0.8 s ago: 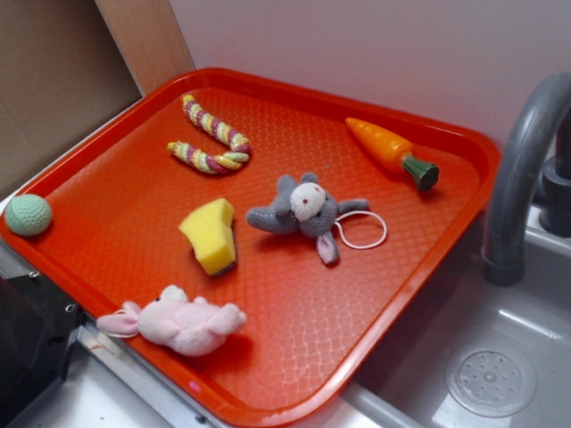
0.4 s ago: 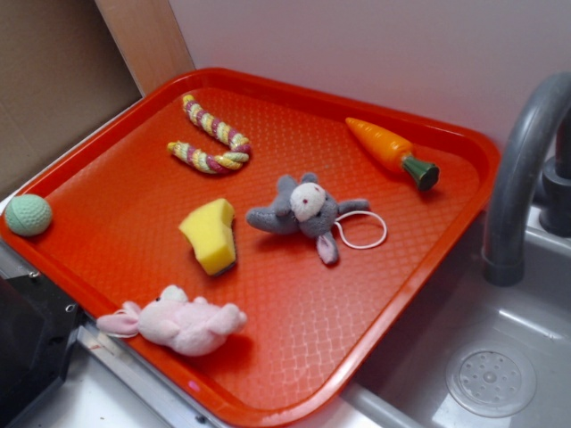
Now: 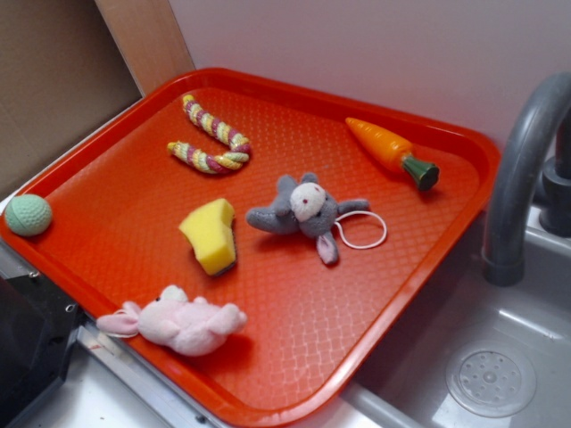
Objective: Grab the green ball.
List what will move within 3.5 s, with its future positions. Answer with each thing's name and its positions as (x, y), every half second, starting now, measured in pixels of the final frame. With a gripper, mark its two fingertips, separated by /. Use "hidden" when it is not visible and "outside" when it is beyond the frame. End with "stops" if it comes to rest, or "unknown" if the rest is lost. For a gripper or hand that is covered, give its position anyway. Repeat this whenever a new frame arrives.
green ball: (29, 215) (29, 215) (29, 215) (31, 215) (29, 215) (27, 216) (72, 175) (133, 90)
robot's right gripper: outside outside (23, 150)/(24, 198) (29, 194)/(26, 239) (37, 204)/(40, 235) (23, 207)/(28, 225) (68, 171)/(77, 183) (137, 66)/(152, 70)

